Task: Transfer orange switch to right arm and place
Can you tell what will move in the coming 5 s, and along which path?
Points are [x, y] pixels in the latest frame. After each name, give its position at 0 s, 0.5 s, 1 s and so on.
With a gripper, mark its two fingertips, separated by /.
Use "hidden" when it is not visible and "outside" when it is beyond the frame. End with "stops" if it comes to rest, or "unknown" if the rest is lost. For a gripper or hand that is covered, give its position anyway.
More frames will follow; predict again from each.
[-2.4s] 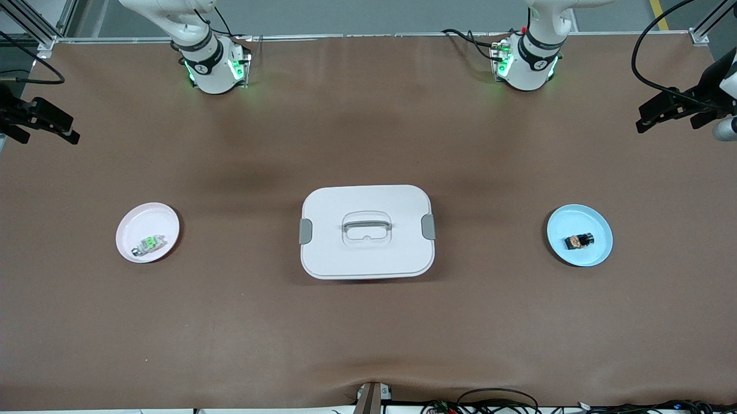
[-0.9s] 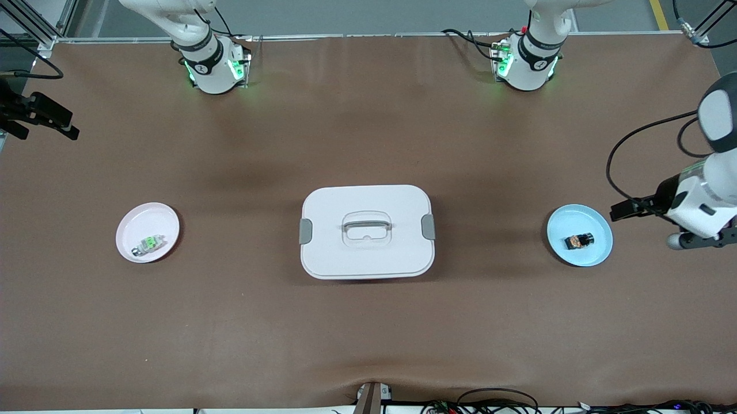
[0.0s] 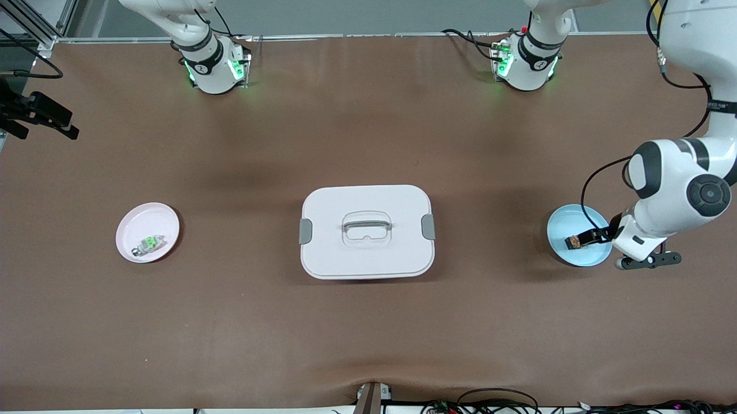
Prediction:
black and orange switch: [579, 241] [579, 241] [579, 241] [579, 241] [579, 241] [579, 241] [580, 237] [551, 229] [522, 221] [455, 210] [405, 204]
robot's left gripper: [584, 243]/[617, 239] [573, 242]/[604, 238] [569, 245]/[599, 241] [567, 244]/[597, 240] [568, 243]/[597, 239] [569, 242]/[591, 239] [571, 239]/[595, 236] [553, 229]/[577, 227] [511, 224]/[534, 216] [442, 210]/[463, 195] [395, 207]/[412, 186]
robot's right gripper: [28, 135]/[75, 135] [28, 135]/[75, 135] [28, 135]/[75, 135] [28, 135]/[75, 135] [28, 135]/[75, 135] [28, 135]/[75, 135] [28, 135]/[75, 135] [28, 135]/[75, 135] [36, 136]/[83, 135] [62, 143]/[108, 139] [138, 138]/[178, 132]

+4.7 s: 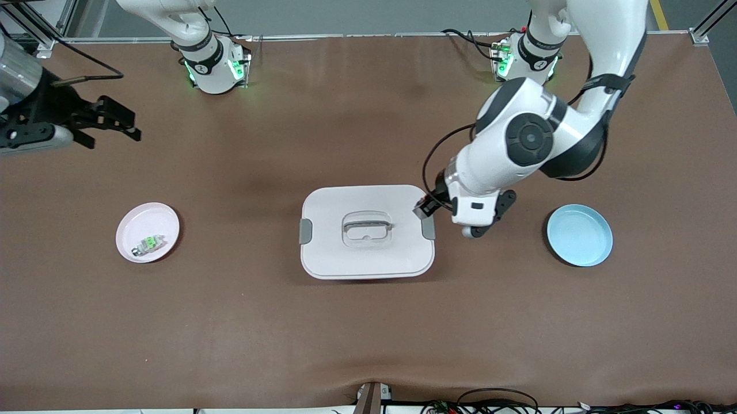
black and orange switch: [426, 207] [389, 201] [363, 188] [350, 179] [345, 174] [342, 171] [338, 169] stops
robot's left gripper: [418, 210]/[438, 191] [383, 206]/[396, 183] [353, 197]/[363, 172] [334, 180]/[344, 154] [334, 180]/[344, 154] [334, 180]/[344, 154] stops
robot's right gripper: [96, 144]/[139, 137] [170, 138]/[207, 130] [228, 146]/[259, 142] [275, 149]/[302, 144] [288, 147]/[311, 144] [294, 159]/[318, 158] [320, 155]/[347, 151] [324, 156]/[351, 152] [323, 160]/[350, 152] [326, 164]/[347, 158] [334, 163]/[345, 160]

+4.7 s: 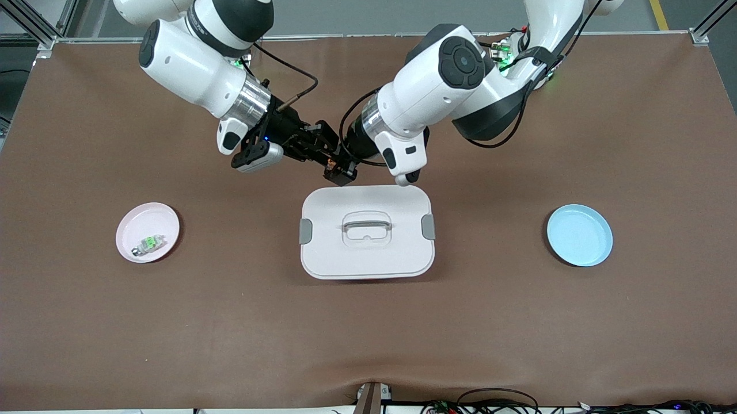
black and orange switch: [336, 168] [336, 168] [320, 166] [303, 164] [263, 167] [191, 175] [119, 183] [105, 188] [101, 191] [107, 190] [117, 191]
robot's left gripper: [329, 177]/[339, 151] [329, 177]/[339, 151] [330, 182]/[343, 147] [366, 209]/[376, 172] [456, 236]/[478, 206] [524, 248]/[556, 226] [585, 231]/[626, 217] [618, 192]/[665, 180] [623, 168]/[671, 158] [628, 161]/[675, 154] [621, 155]/[668, 148]
robot's right gripper: [331, 164]/[345, 159] [334, 163]/[345, 160] [335, 165]/[345, 162] [323, 162]/[334, 158] [261, 160]/[273, 154] [171, 173]/[184, 164] [101, 186]/[114, 174] [93, 192]/[104, 180] [90, 196]/[99, 184] [96, 194]/[104, 183] [107, 195]/[113, 184]

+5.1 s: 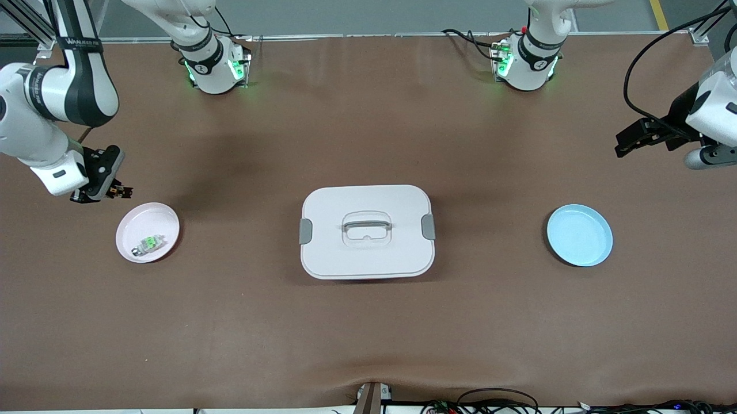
black and orange switch: [119, 191] [127, 204] [135, 209] [144, 215] stops
robot's right gripper: [109, 196]/[115, 185] [117, 208]/[123, 197] [129, 216]/[134, 205] [136, 219]/[140, 209] [141, 221]/[145, 211] [143, 221]/[147, 211] [142, 223]/[146, 210] [135, 227]/[143, 208] [101, 231]/[115, 204] [78, 238]/[103, 209] [67, 245]/[101, 219]

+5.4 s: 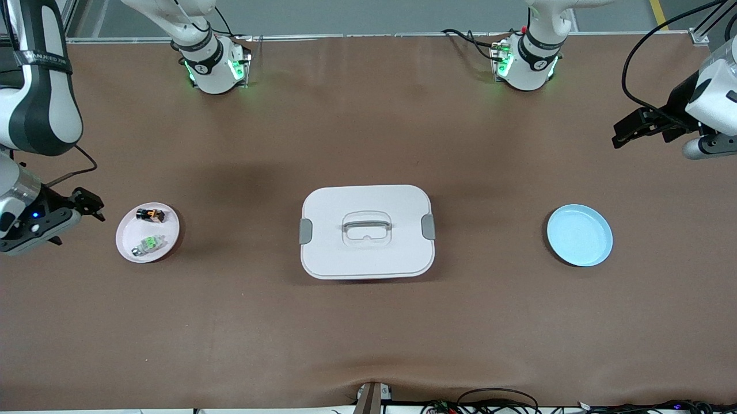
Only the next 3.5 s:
robot's left gripper: [616, 144]/[662, 139] [615, 144]/[661, 139] [614, 145]/[661, 139] [614, 145]/[660, 139] [617, 141]/[663, 136] [620, 138]/[671, 136] stops
robot's right gripper: [60, 241]/[100, 219] [56, 228]/[101, 223] [69, 213]/[112, 212] [55, 185]/[102, 185] [44, 145]/[92, 146] [32, 121]/[80, 123] stops

